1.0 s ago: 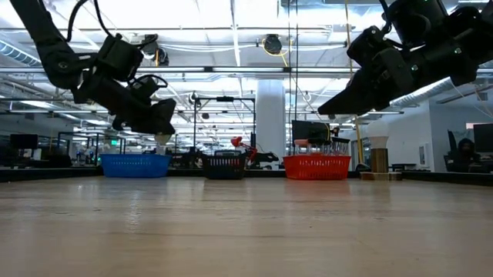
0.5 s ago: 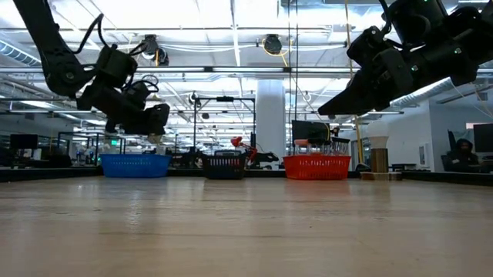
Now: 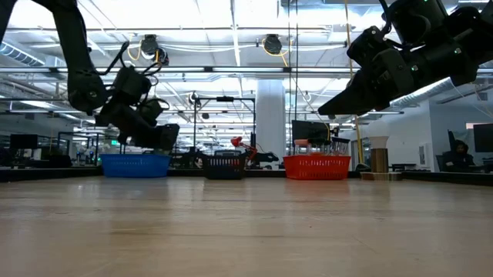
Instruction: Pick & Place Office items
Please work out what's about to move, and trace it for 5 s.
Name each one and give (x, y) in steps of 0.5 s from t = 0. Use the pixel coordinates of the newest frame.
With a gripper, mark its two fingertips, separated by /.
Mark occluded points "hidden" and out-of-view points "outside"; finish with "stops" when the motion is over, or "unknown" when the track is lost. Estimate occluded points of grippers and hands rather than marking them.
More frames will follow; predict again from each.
robot's left gripper: (167, 148)/(174, 148) (164, 149)/(177, 150) (166, 141)/(173, 141) (184, 107)/(184, 106) (164, 86)/(164, 86) (153, 77)/(152, 76) (145, 76)/(145, 75) (136, 68)/(136, 68) (132, 78)/(132, 78) (131, 87)/(131, 86) (131, 87)/(131, 86)
robot's right gripper: (319, 108)/(319, 108) (319, 108)/(319, 108) (319, 108)/(319, 108) (328, 99)/(328, 99) (357, 88)/(357, 88) (373, 86)/(373, 86) (376, 83)/(376, 83) (375, 90)/(375, 90) (374, 85)/(374, 85) (374, 100)/(374, 100) (374, 100)/(374, 100)

